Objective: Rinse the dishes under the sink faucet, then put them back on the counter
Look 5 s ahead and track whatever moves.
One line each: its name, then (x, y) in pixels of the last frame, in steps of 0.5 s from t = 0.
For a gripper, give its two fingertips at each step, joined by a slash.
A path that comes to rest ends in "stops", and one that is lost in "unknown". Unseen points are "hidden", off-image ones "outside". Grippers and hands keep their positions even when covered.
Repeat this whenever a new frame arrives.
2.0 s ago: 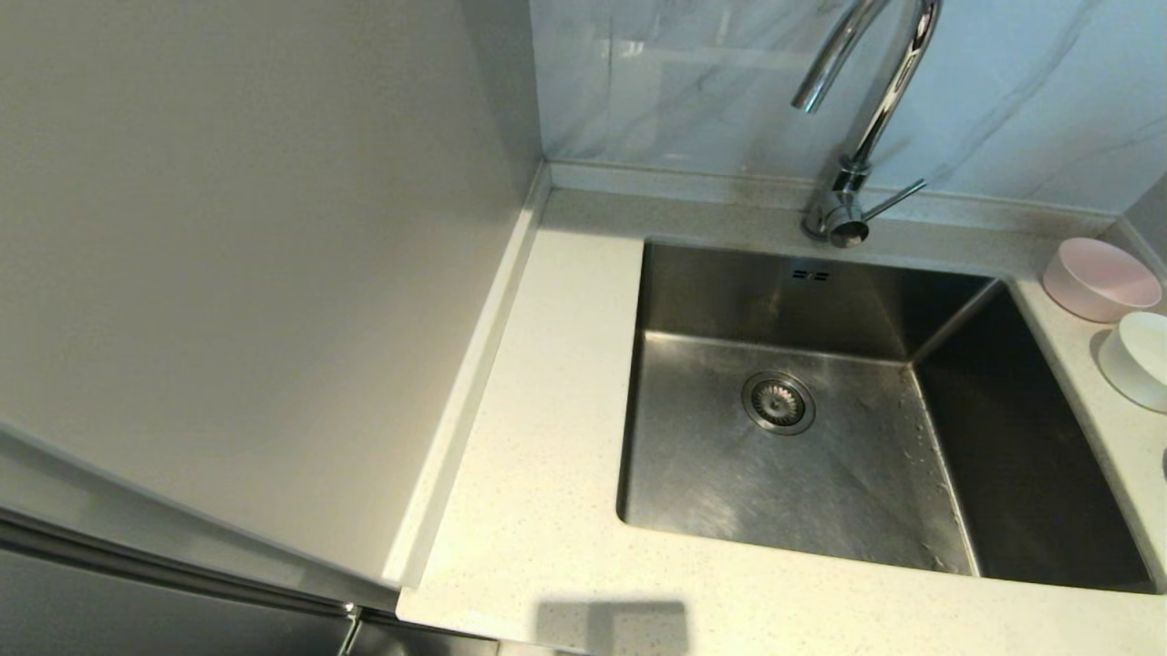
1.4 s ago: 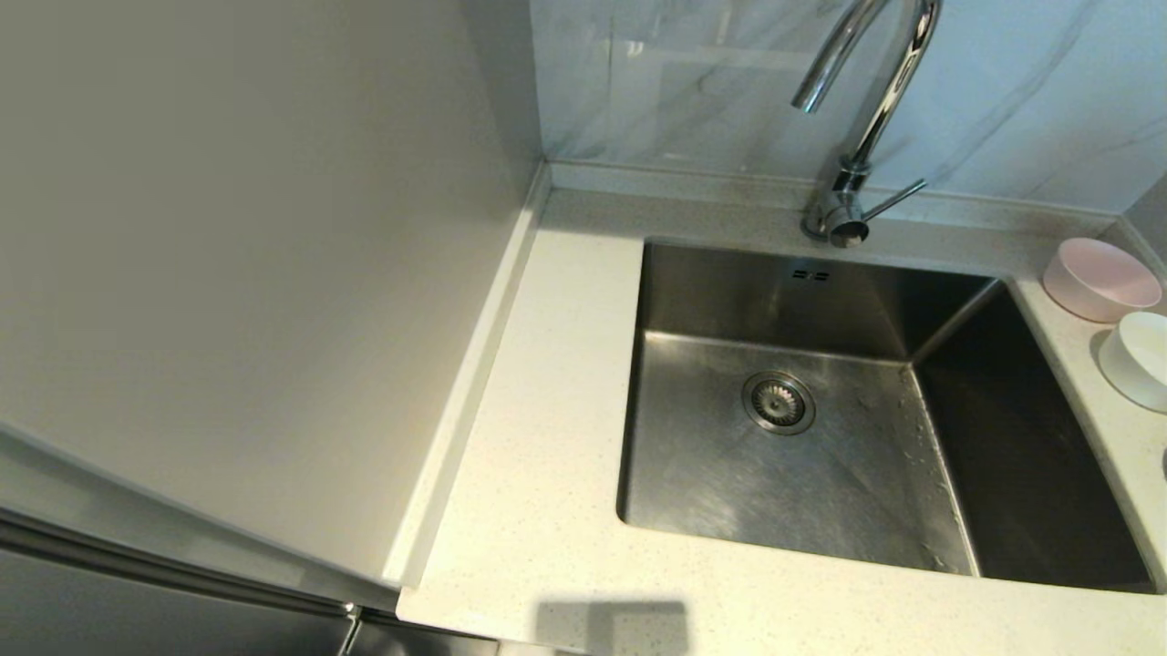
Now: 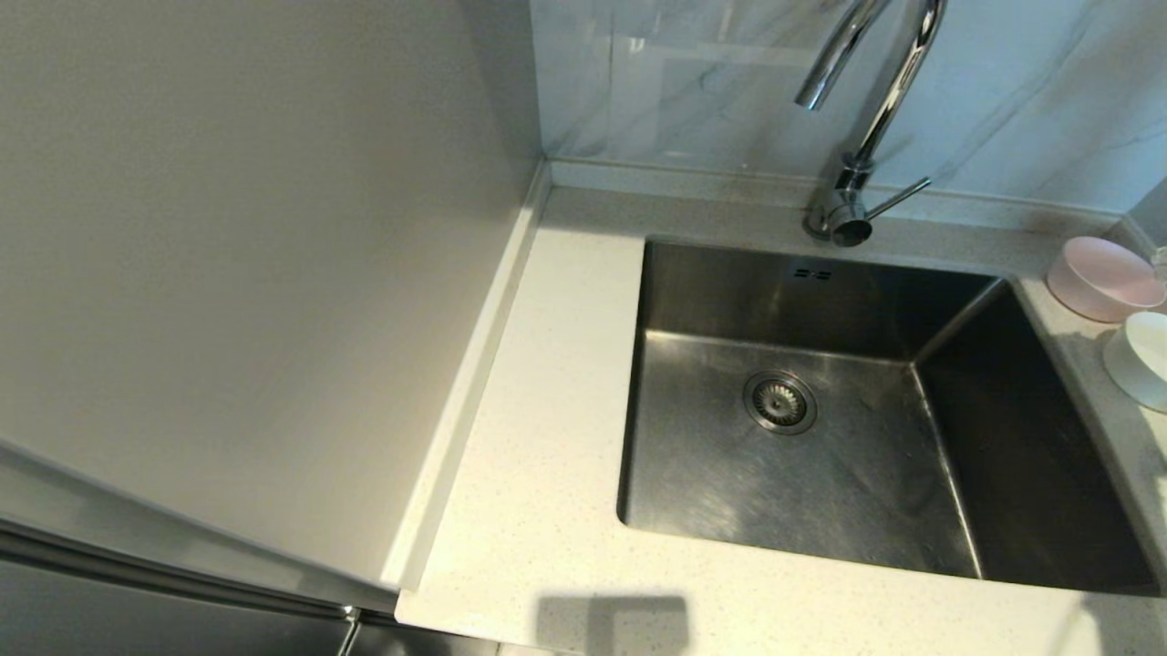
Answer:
pink bowl: (1103, 281) (1103, 281) (1103, 281) (1105, 281) (1107, 279) (1086, 269) (1034, 265) (982, 322) (938, 367) (909, 387) (898, 388)
robot's right gripper: (1160, 260)/outside (1097, 287)/outside (1038, 294)/(1121, 269) (1031, 305)/(1103, 284) (1053, 282)/(1059, 280) (1037, 264)/(1039, 264) (985, 264)/(987, 263) (940, 329)/(942, 328) (903, 378)/(904, 377) (866, 386)/(868, 385) (864, 391)/(872, 388)

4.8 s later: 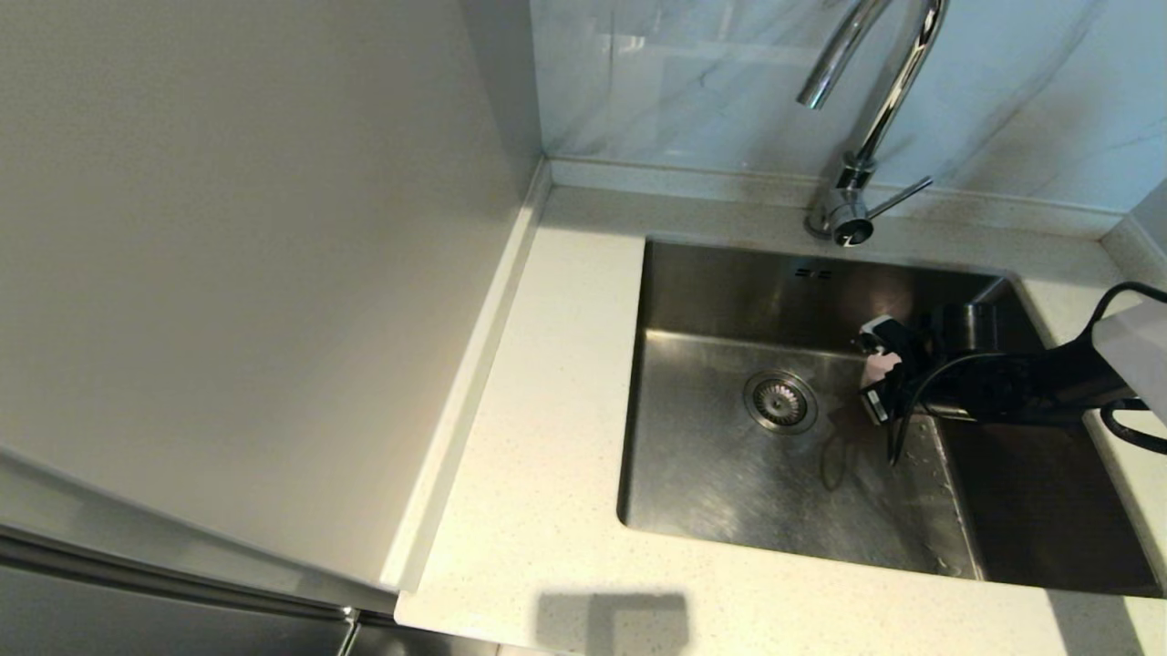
white bowl: (1152, 363) (1152, 363) (1152, 363) (1152, 363) (1152, 363) (1152, 363) (1161, 354) (1123, 324) (1012, 361) (939, 438) (913, 467)
robot's right gripper: (868, 389)/(869, 388) (856, 390)/(886, 376) (922, 317)/(983, 294) (1108, 314)/outside (1125, 358)/outside (1115, 388)/outside (1139, 378)/(1141, 377) (1084, 334)/(1086, 333) (958, 373)/(960, 372) (900, 458)/(902, 457) (879, 491)/(880, 490)

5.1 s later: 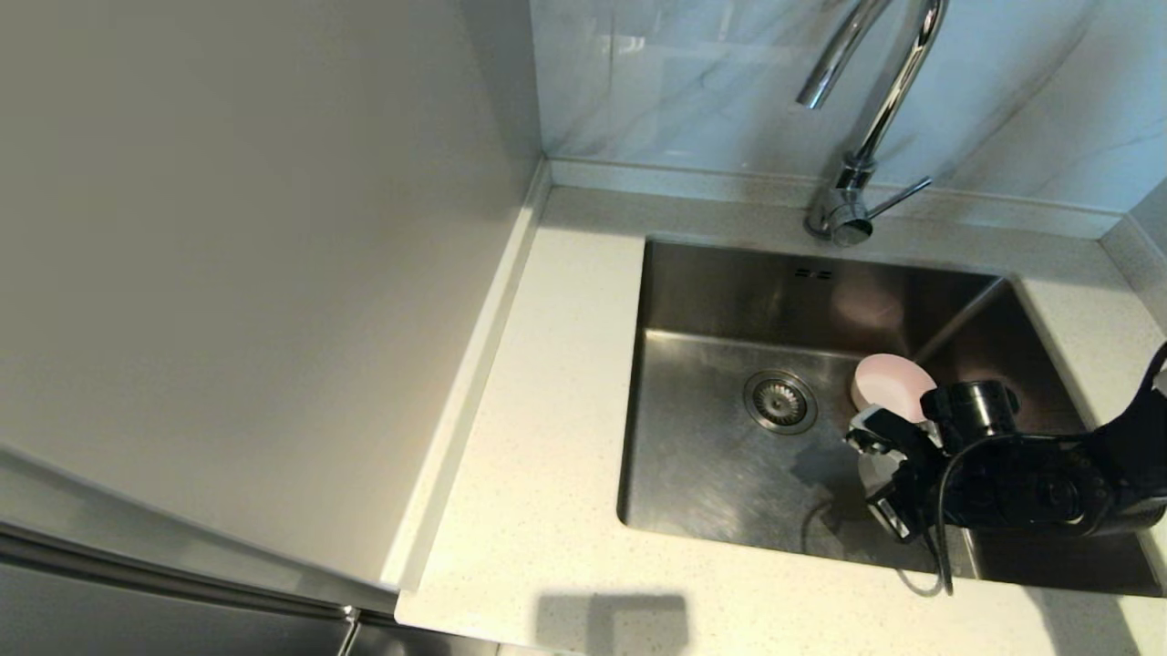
robot's right gripper: (873, 492)/(874, 491) (870, 483)/(872, 482) (862, 472)/(899, 448) (969, 363)/(1040, 329) (1135, 380)/outside (1156, 465)/outside (1144, 457)/outside (1157, 462)/outside outside outside (966, 438)/(968, 438)

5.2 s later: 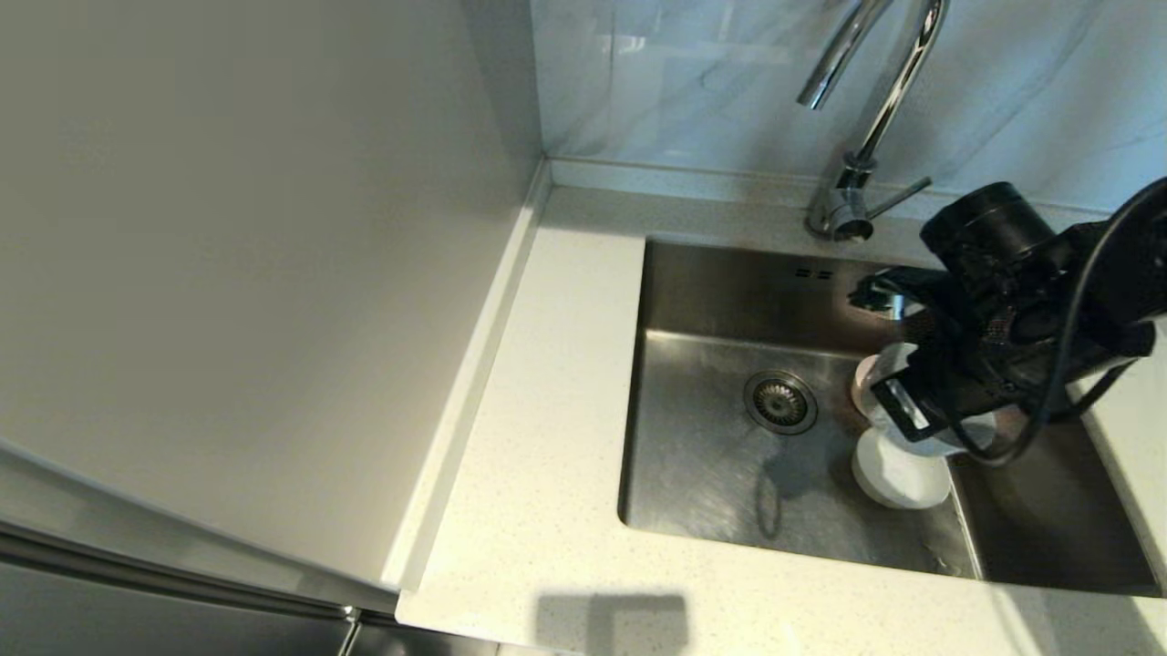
grey bowl: (930, 399) (845, 373) (808, 378) (787, 396) stops
robot's right gripper: (881, 412)/(883, 412) (789, 372)/(790, 371) (758, 390)/(759, 390) (758, 411)/(759, 411) (748, 420)/(775, 407) (791, 381)/(844, 359) (944, 359)/(1031, 342) (1140, 409)/outside outside outside outside

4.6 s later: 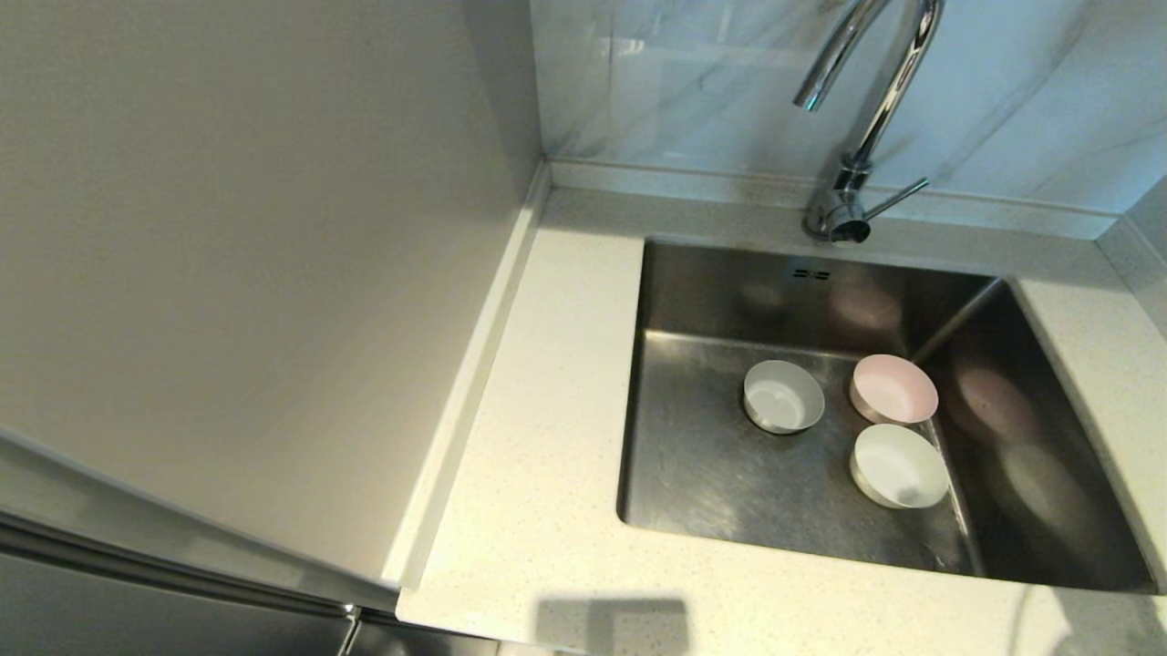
robot's right gripper: outside outside/(1142, 0) (953, 42)/(955, 43) (948, 90)/(950, 90) (934, 128)/(936, 129) (923, 150)/(925, 150) (937, 161)/(938, 161) (936, 180)/(938, 180) (959, 170)/(960, 169) (924, 154)/(926, 154) (905, 166)/(907, 166)

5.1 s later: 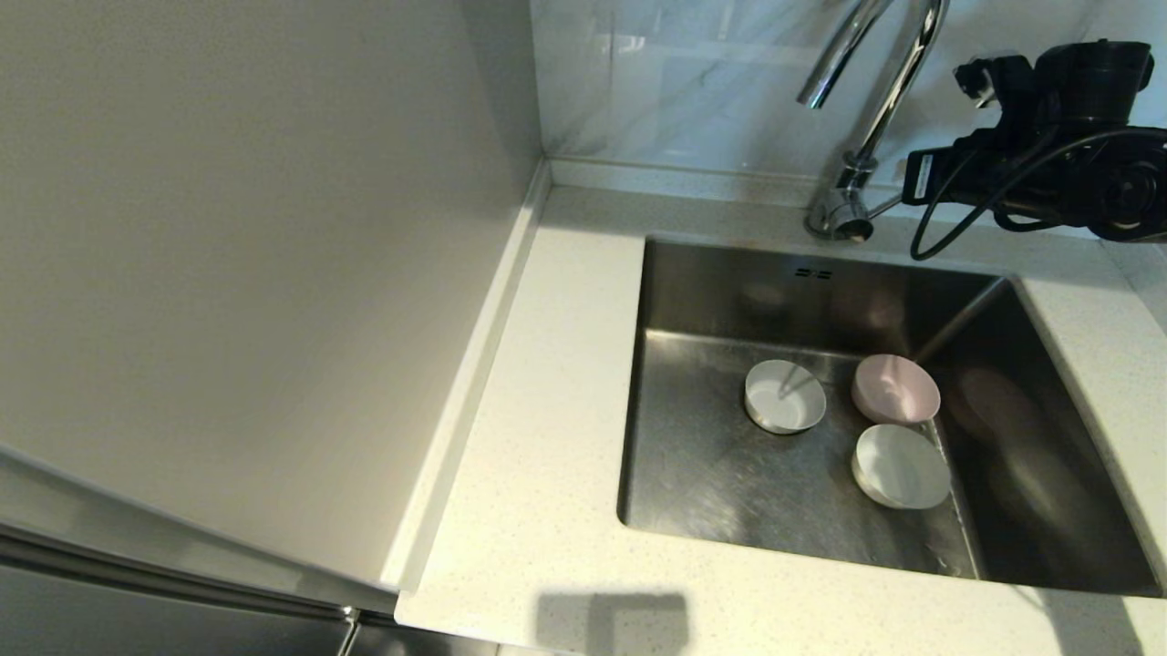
robot's right gripper: (904, 168)/(906, 168) (924, 188)/(926, 188) (948, 187)/(950, 186) (990, 160)/(992, 160) (1062, 292)/(1065, 292) outside outside outside stops

